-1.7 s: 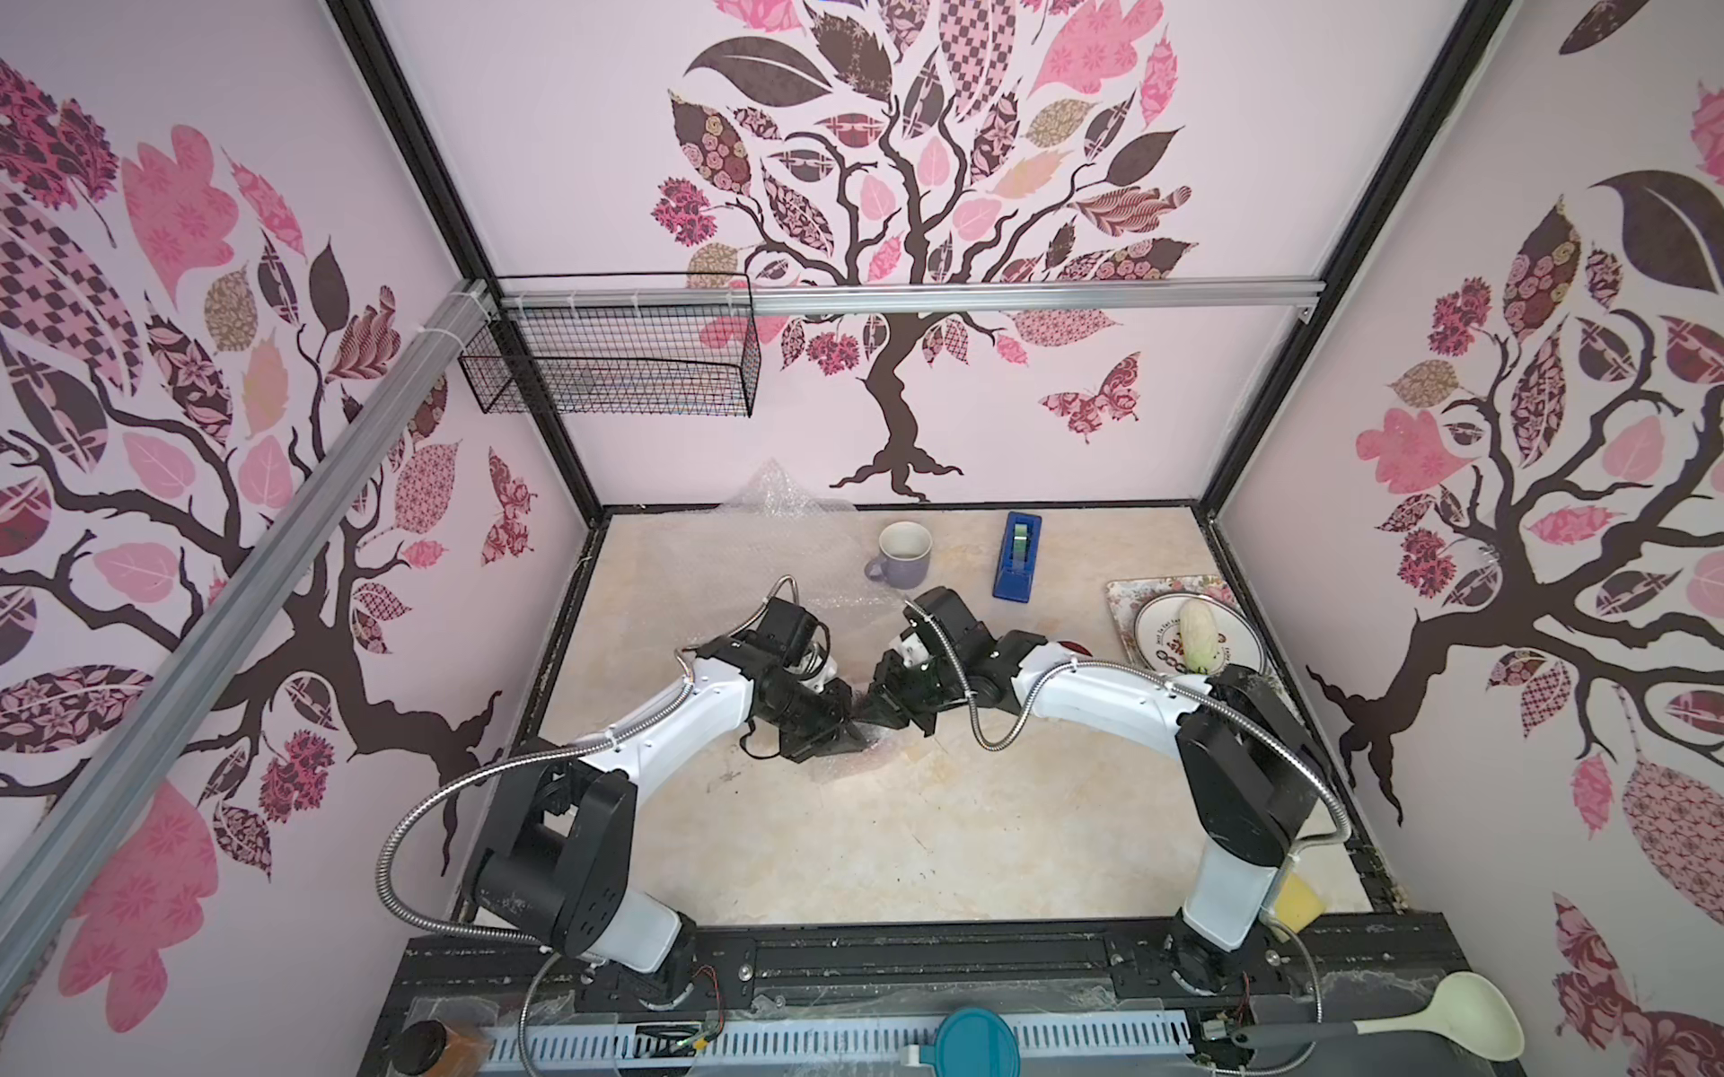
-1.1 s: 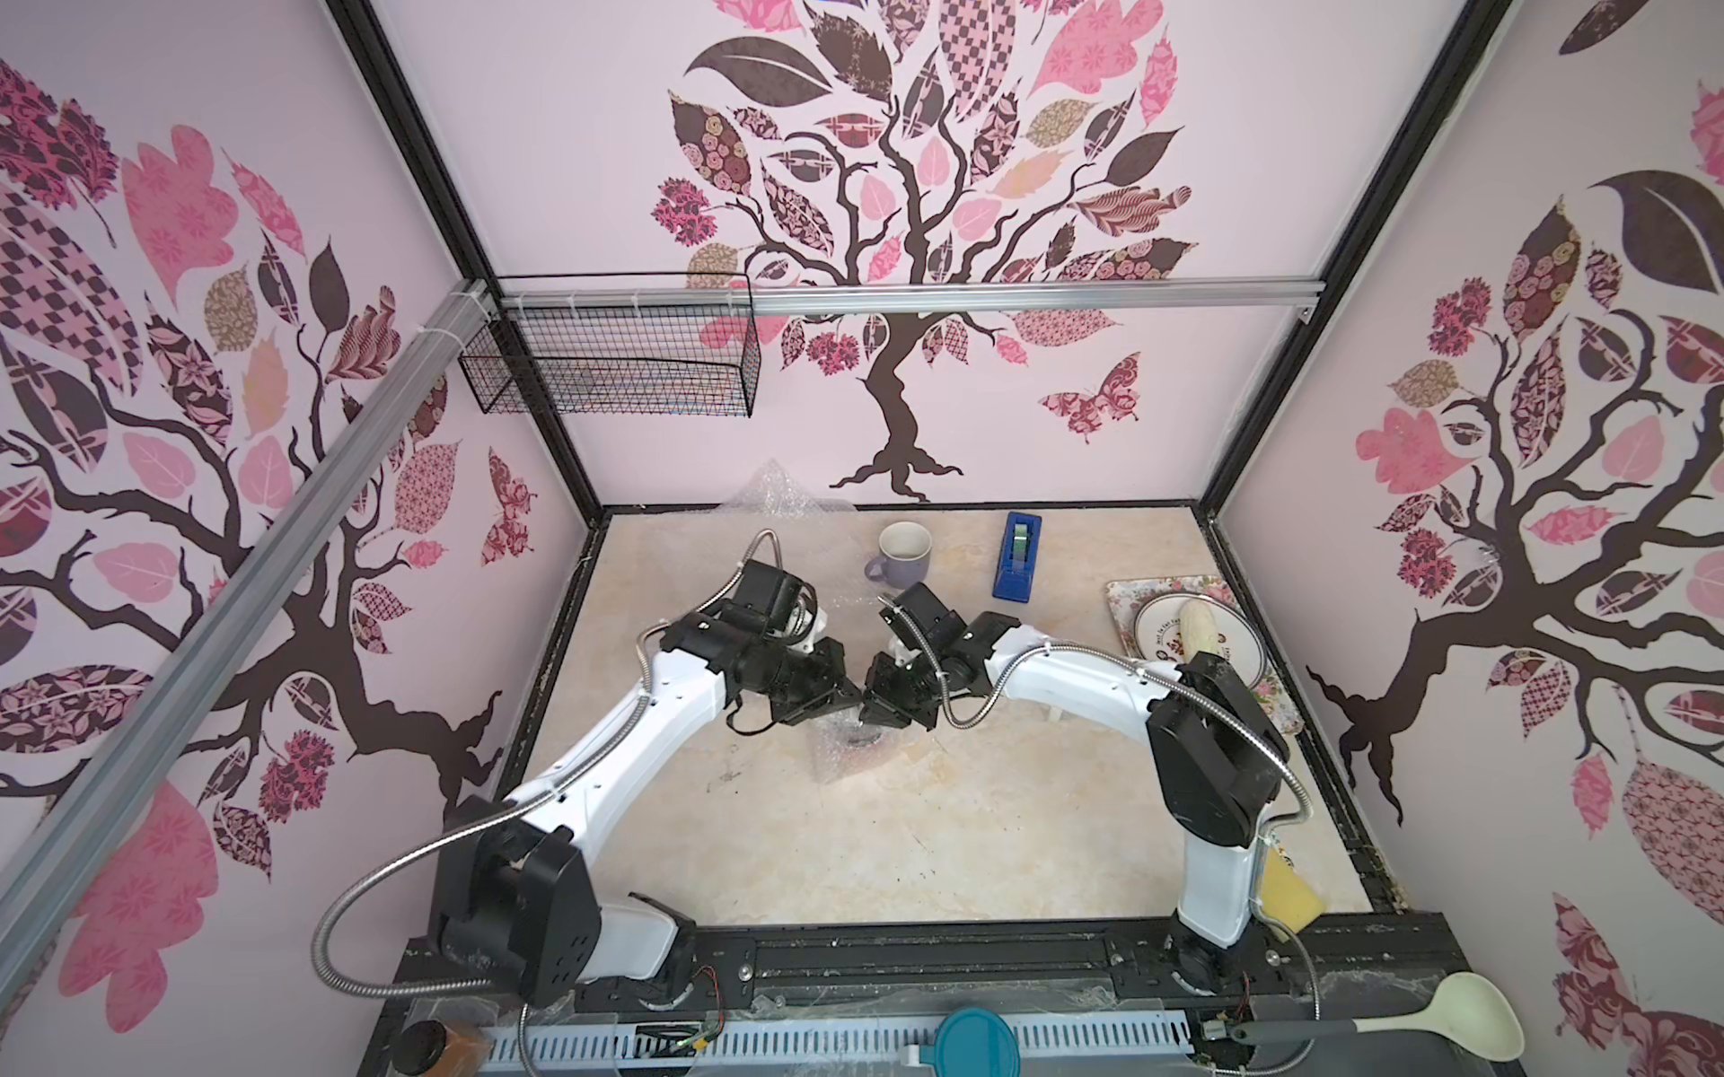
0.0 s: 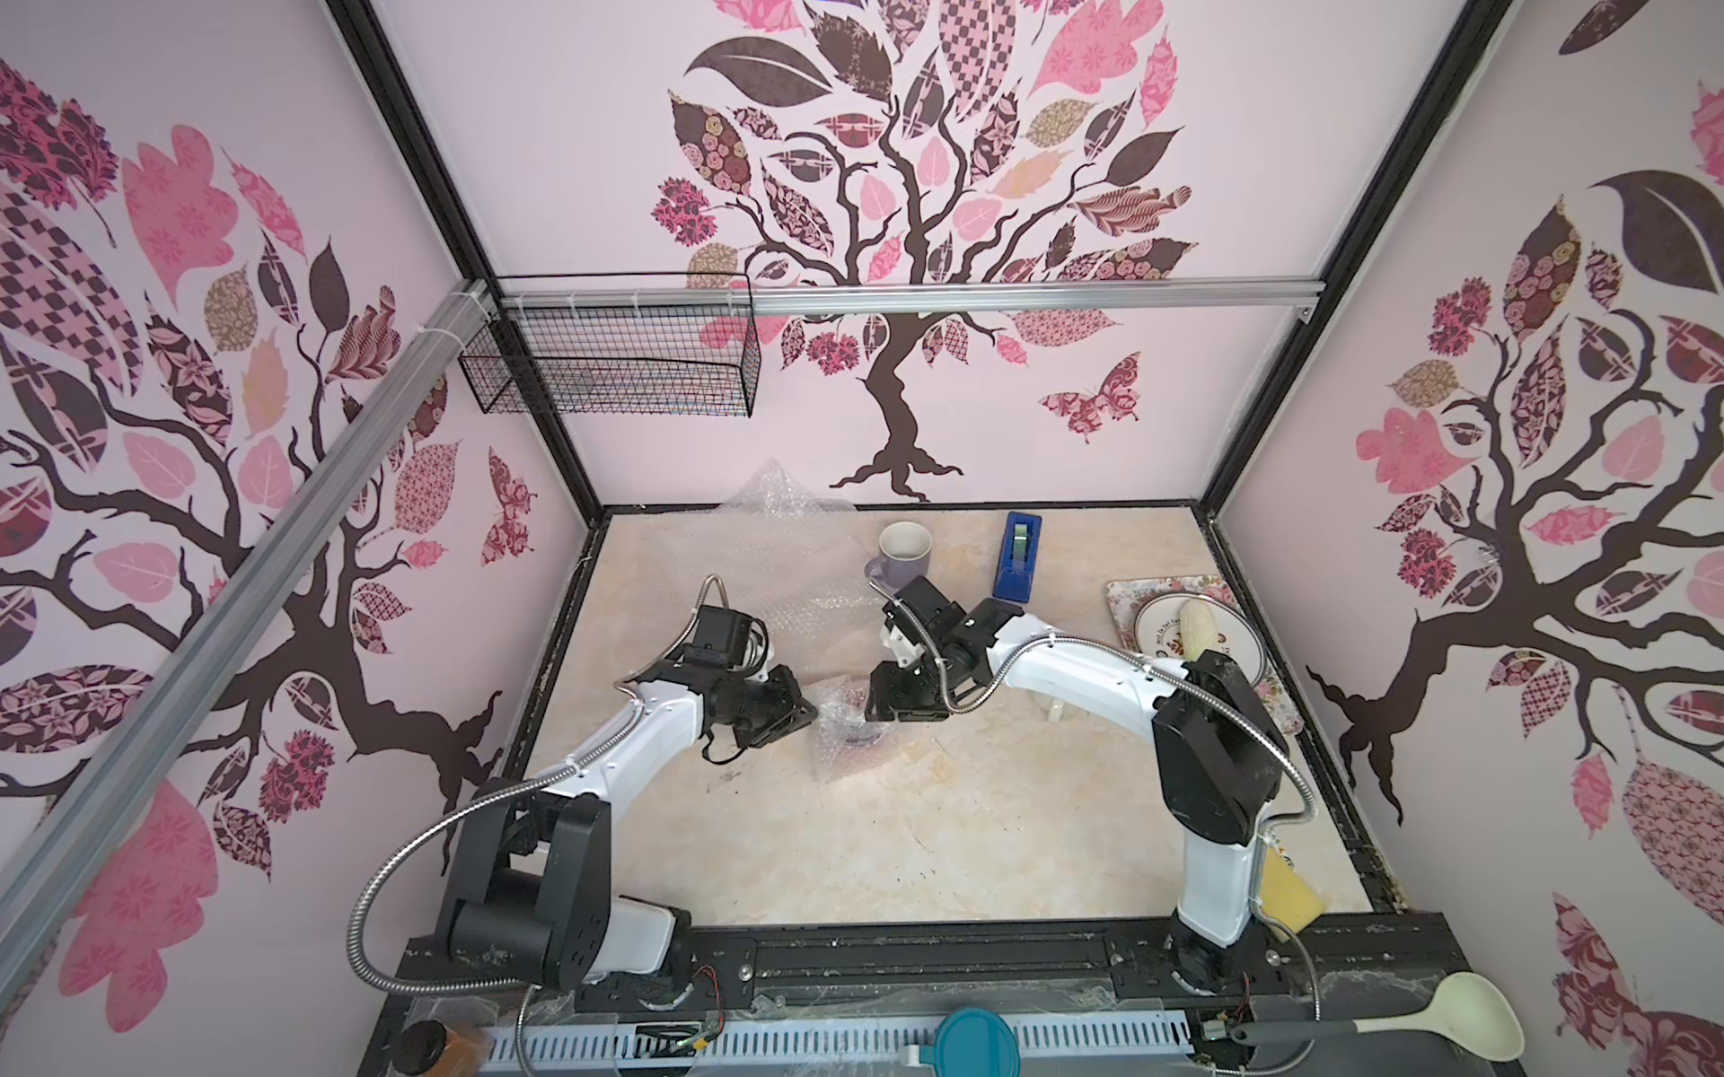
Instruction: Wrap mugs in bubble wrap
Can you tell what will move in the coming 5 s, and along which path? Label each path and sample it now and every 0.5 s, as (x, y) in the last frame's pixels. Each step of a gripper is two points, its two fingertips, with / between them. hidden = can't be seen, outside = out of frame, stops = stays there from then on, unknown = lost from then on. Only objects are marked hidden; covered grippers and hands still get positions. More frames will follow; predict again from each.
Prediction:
bubble-wrapped pink mug: (854, 732) (891, 709) (926, 679) (958, 638) (986, 605) stops
white mug with red interior: (1064, 676) (1064, 676) (1064, 676) (1064, 676) (1064, 676) (1064, 676) (1064, 676) (1064, 676) (1064, 676) (1079, 662) (1094, 657)
clear bubble wrap sheet: (800, 571) (800, 571) (800, 571) (800, 571) (800, 571) (800, 571) (803, 587) (813, 647) (824, 730) (830, 738) (833, 741)
left gripper: (808, 722)/(819, 708) (842, 691)/(859, 674) (847, 666)/(867, 648) (809, 649)/(825, 634) (773, 642)/(788, 629) (764, 666)/(788, 660) (773, 678)/(791, 670) (842, 701)/(855, 687) (948, 735)/(964, 714) (821, 684)/(835, 670) (894, 720)/(905, 709)
right gripper: (865, 705)/(873, 722) (905, 684)/(913, 700) (940, 655)/(949, 671) (967, 617)/(977, 632) (984, 576)/(998, 590) (980, 589)/(1013, 610) (1035, 613)/(1081, 645) (1072, 631)/(1116, 664) (1077, 660)/(1112, 689) (1090, 649)/(1096, 673) (1119, 649)/(1126, 673)

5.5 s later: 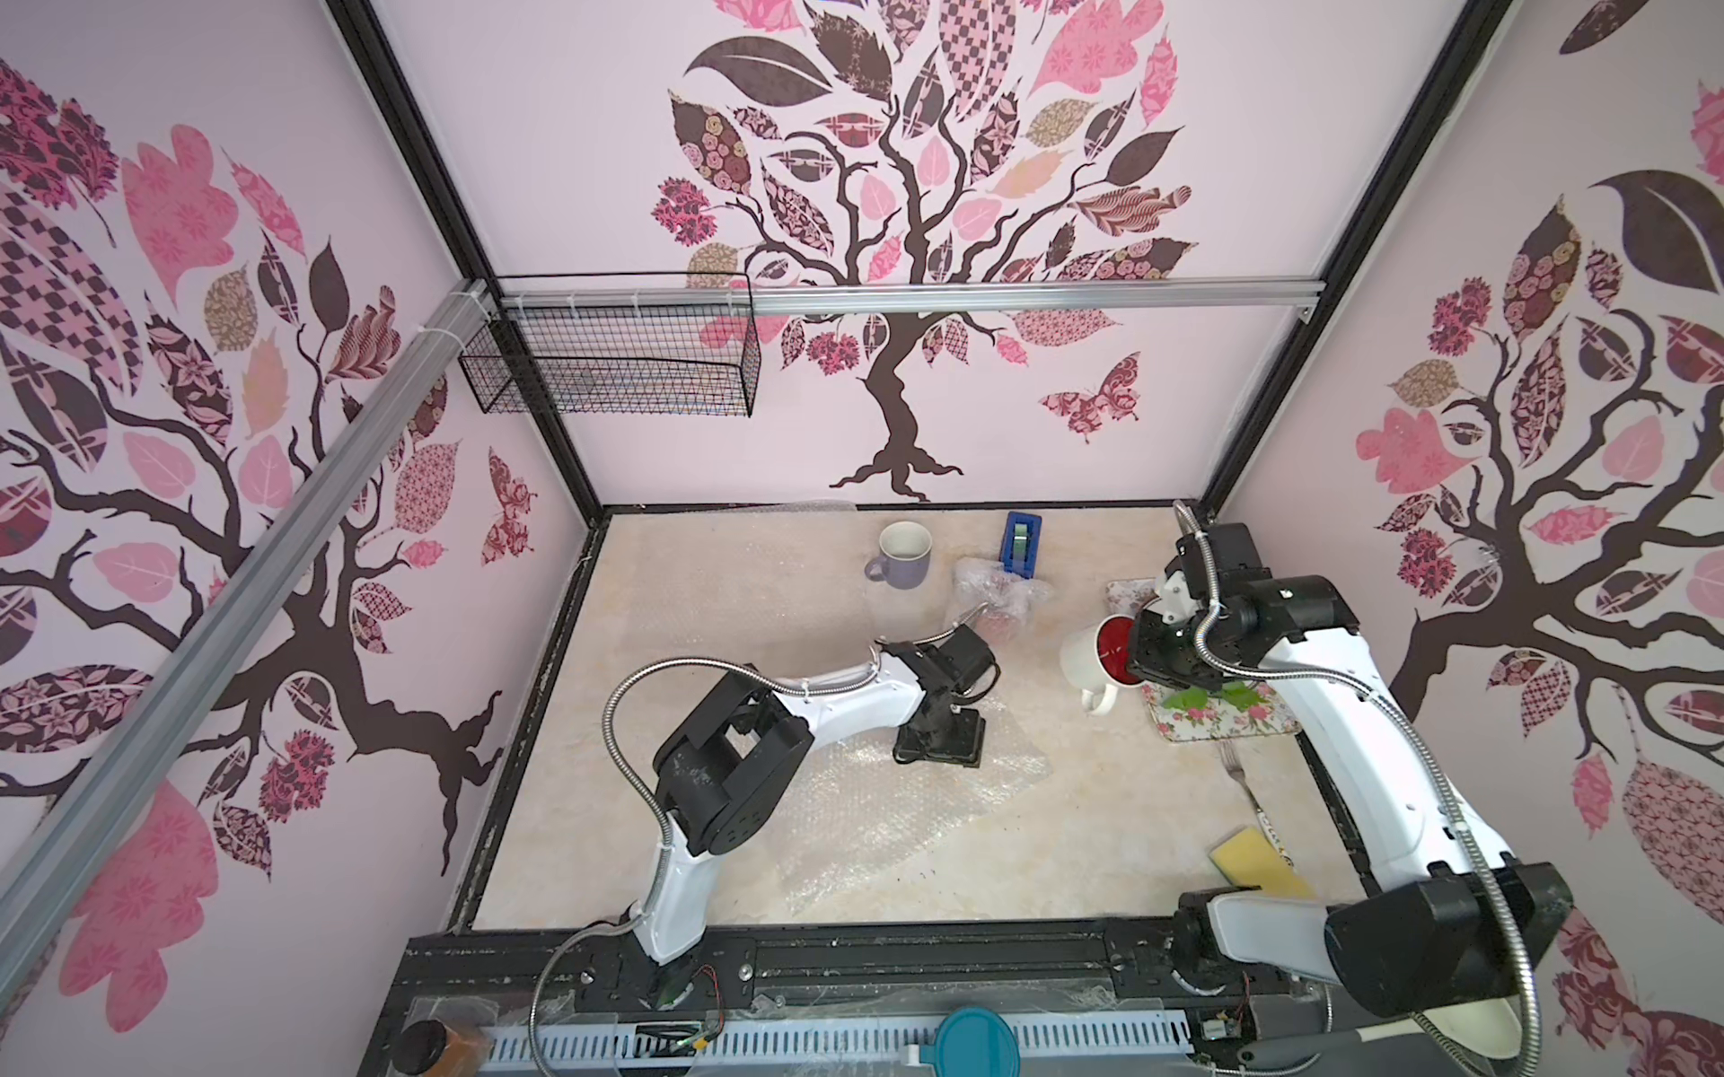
white mug with red interior: (1099, 657) (994, 735) (912, 767) (897, 749) (879, 736) stops
left gripper: (964, 765)/(978, 759) (849, 775)/(867, 764) (764, 784)/(785, 769) (764, 766)/(786, 754) (762, 737)/(786, 726) (759, 707)/(779, 694) (755, 678)/(771, 662) (769, 660)/(779, 638) (785, 643)/(788, 614) (795, 641)/(796, 609) (800, 651)/(802, 619)
right gripper: (1129, 649)/(1134, 673) (1013, 717)/(1027, 743) (914, 743)/(934, 767) (891, 727)/(911, 749) (871, 714)/(890, 736) (854, 686)/(871, 706) (836, 656)/(853, 675) (902, 695)/(916, 711) (974, 739)/(986, 751) (1008, 757)/(1018, 766) (1010, 752)/(1018, 760)

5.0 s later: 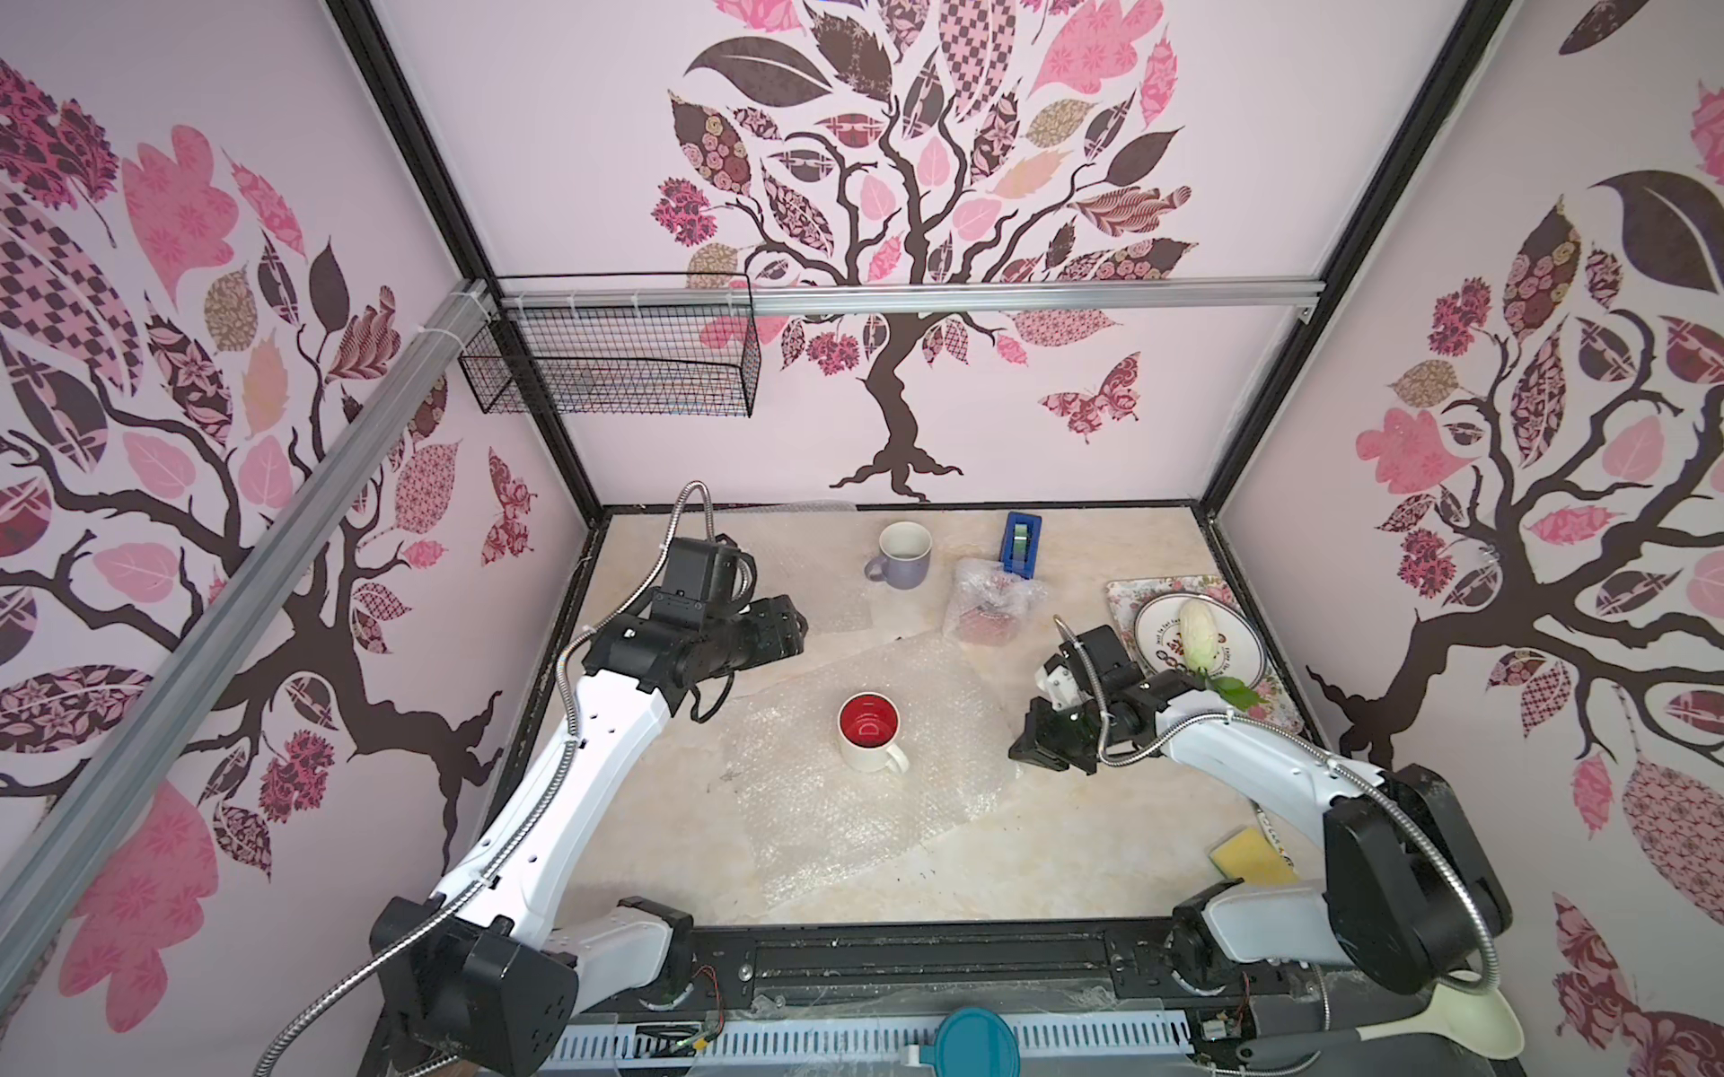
clear bubble wrap sheet: (867, 775) (846, 761) (851, 771) (851, 774) (851, 775) (854, 774) (859, 769) (859, 767) (859, 764) (868, 754) (892, 735)
left gripper: (800, 652)/(803, 619) (811, 695)/(817, 662) (827, 712)/(836, 680) (841, 715)/(849, 686) (822, 705)/(828, 679) (782, 717)/(793, 695) (748, 760)/(764, 742) (755, 753)/(770, 734) (763, 745)/(777, 726) (793, 722)/(806, 705) (857, 676)/(867, 662)
right gripper: (1010, 751)/(1018, 759) (910, 663)/(919, 671) (861, 693)/(869, 701) (866, 707)/(874, 717) (865, 714)/(877, 724) (857, 710)/(874, 721) (857, 693)/(875, 705) (882, 700)/(901, 714) (908, 707)/(927, 724) (918, 705)/(940, 724) (902, 689)/(932, 708)

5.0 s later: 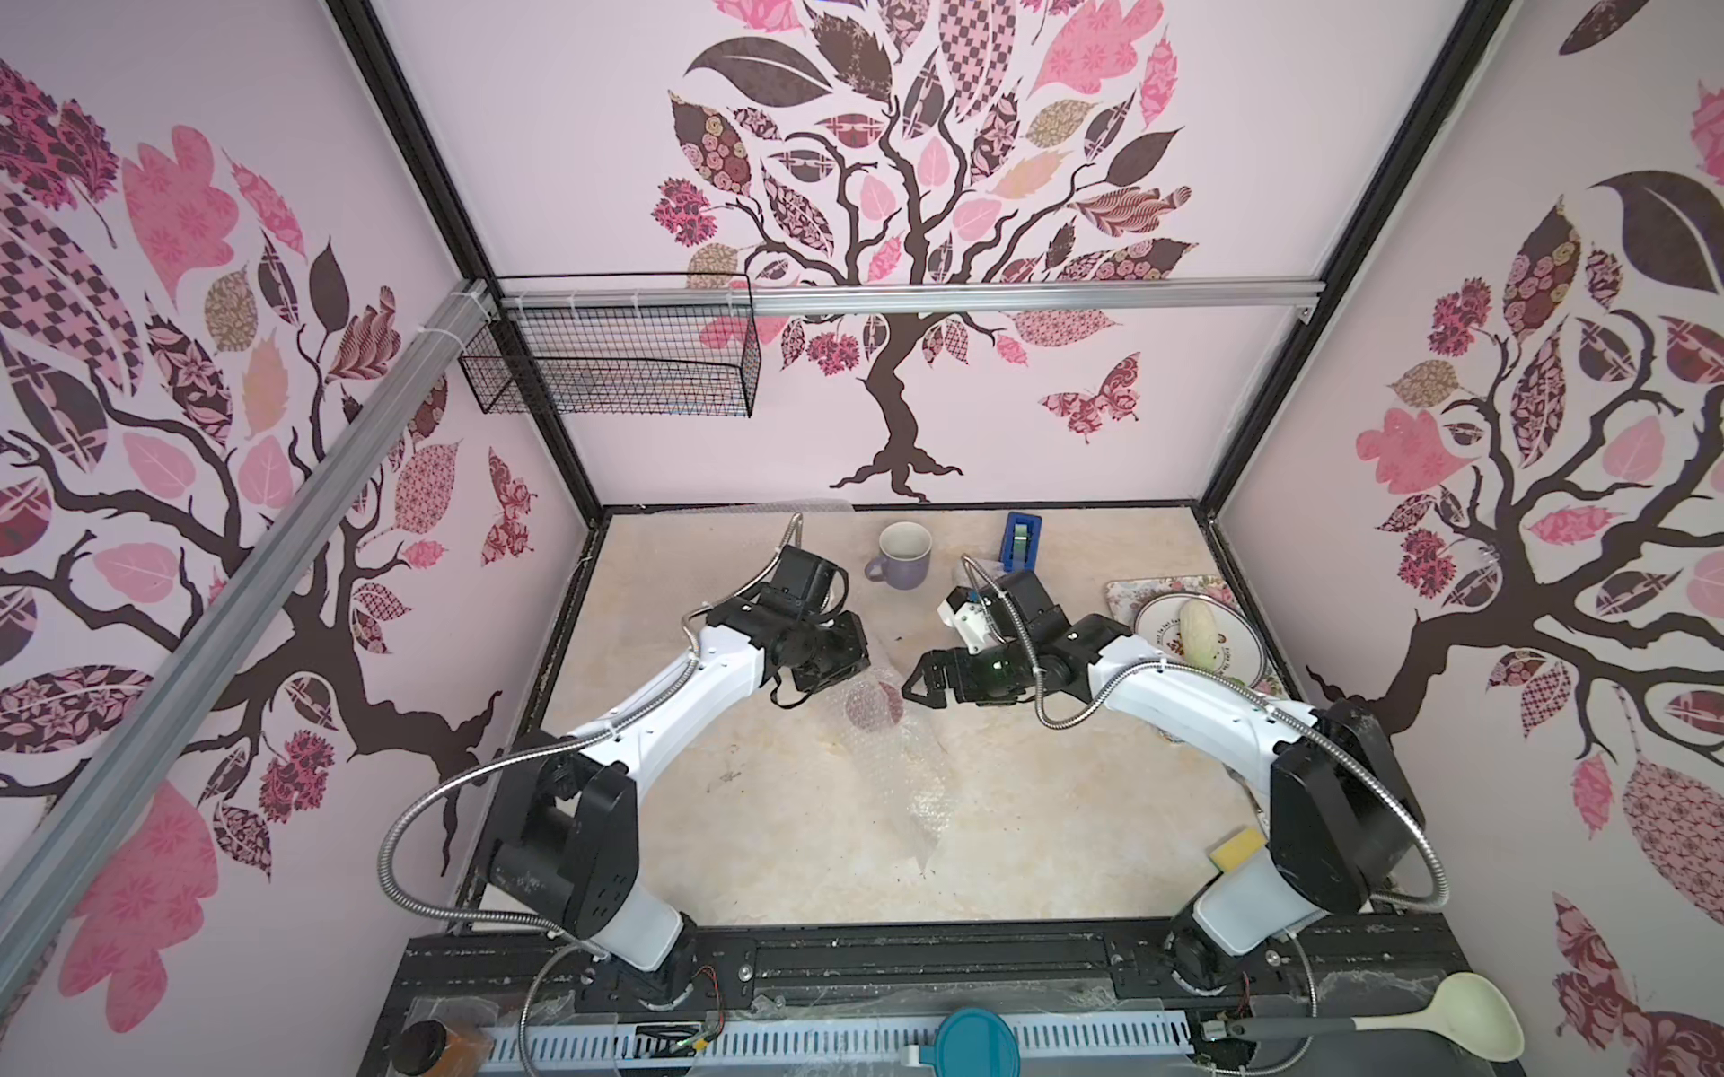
left gripper: (857, 676)/(867, 662) (878, 684)/(892, 673) (863, 688)/(878, 674) (847, 692)/(865, 675) (840, 699)/(857, 679) (861, 716)/(870, 688) stops
right gripper: (902, 689)/(932, 708) (900, 695)/(929, 714) (891, 697)/(913, 715) (882, 699)/(897, 717) (875, 700)/(884, 719) (886, 698)/(899, 720) (931, 710)/(963, 733) (932, 777)/(962, 795) (903, 706)/(921, 718) (873, 687)/(886, 700) (876, 683)/(888, 695)

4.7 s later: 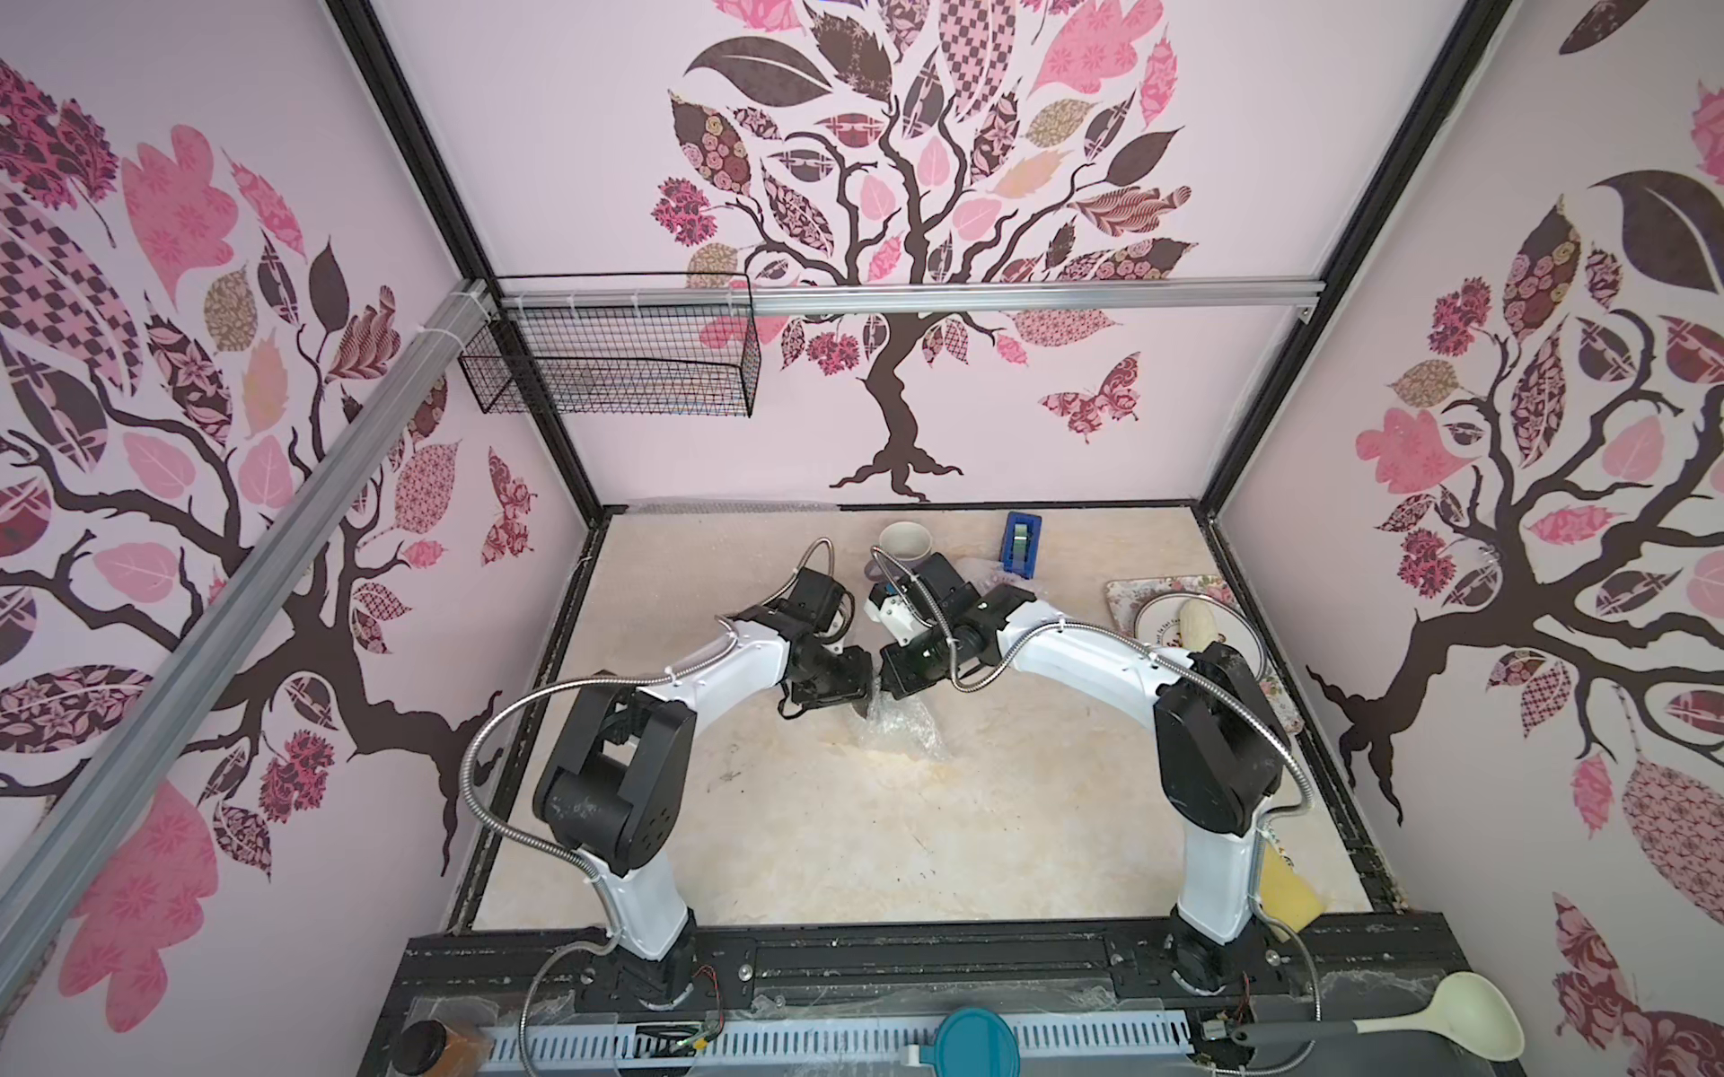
white mug with red interior: (889, 703) (889, 703) (889, 703) (889, 703) (889, 701) (887, 695) (886, 692) (894, 703) (893, 713) (897, 733) (900, 740)
clear bubble wrap sheet: (894, 708) (894, 706) (894, 705) (892, 701) (892, 700) (888, 694) (886, 689) (894, 700) (899, 708) (913, 728) (923, 735)
left gripper: (870, 703)/(875, 673) (865, 704)/(870, 678) (862, 704)/(868, 677) (864, 699)/(869, 672) (865, 696)/(870, 669) (844, 696)/(859, 669) (840, 711)/(859, 687) (857, 708)/(878, 687) (870, 718)/(887, 702) (884, 737)/(897, 723) (886, 743)/(900, 730)
right gripper: (881, 684)/(894, 697) (872, 682)/(884, 694) (867, 675)/(884, 688) (881, 674)/(924, 695) (886, 681)/(938, 704) (886, 688)/(936, 715) (889, 692)/(935, 727) (894, 700)/(935, 738) (941, 675)/(987, 704) (961, 661)/(1004, 680) (989, 665)/(1029, 681)

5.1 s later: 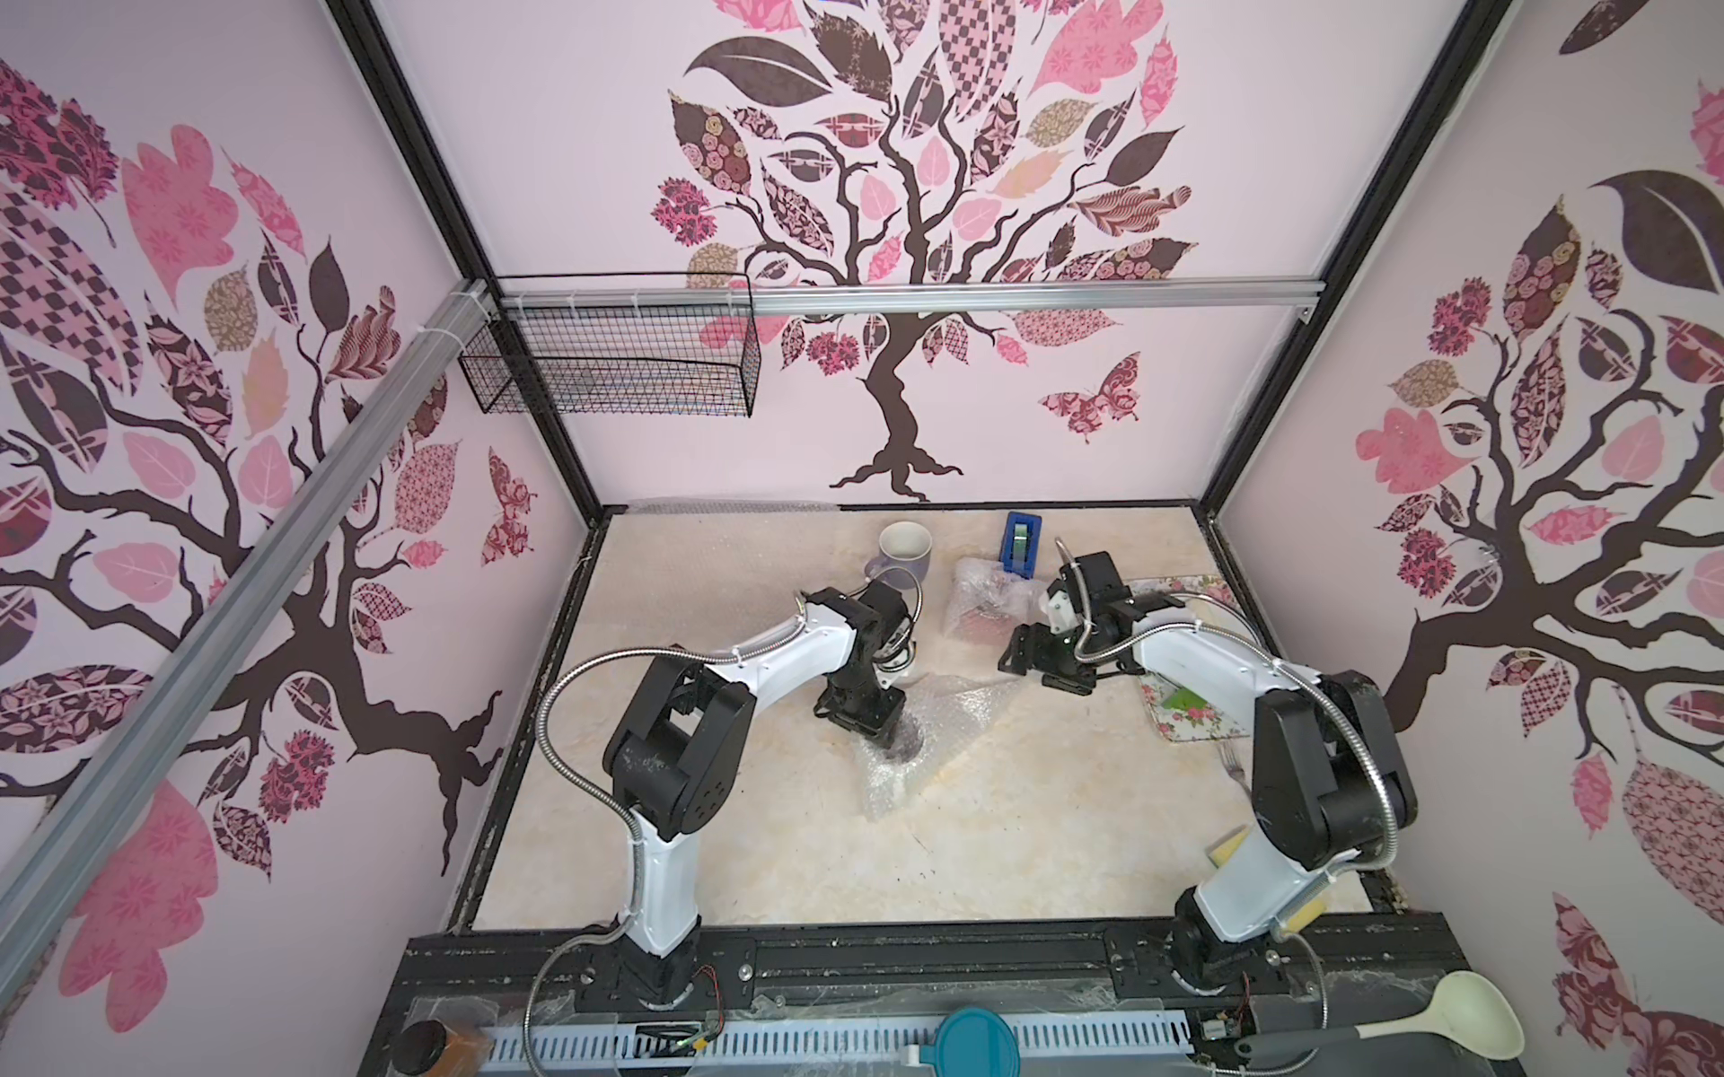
left gripper: (886, 743)/(900, 730) (886, 743)/(900, 730) (886, 739)/(900, 726) (893, 730)/(906, 718) (892, 707)/(910, 697) (887, 685)/(910, 670) (886, 714)/(908, 700) (877, 731)/(900, 714) (873, 742)/(900, 726) (873, 749)/(906, 739) (873, 754)/(910, 749)
right gripper: (997, 665)/(1037, 681) (994, 673)/(1016, 687) (946, 681)/(958, 692) (912, 703)/(922, 712) (898, 733)/(908, 744) (889, 743)/(900, 751) (886, 743)/(897, 751) (875, 747)/(887, 755) (892, 744)/(909, 756) (929, 736)/(952, 755) (959, 730)/(989, 757)

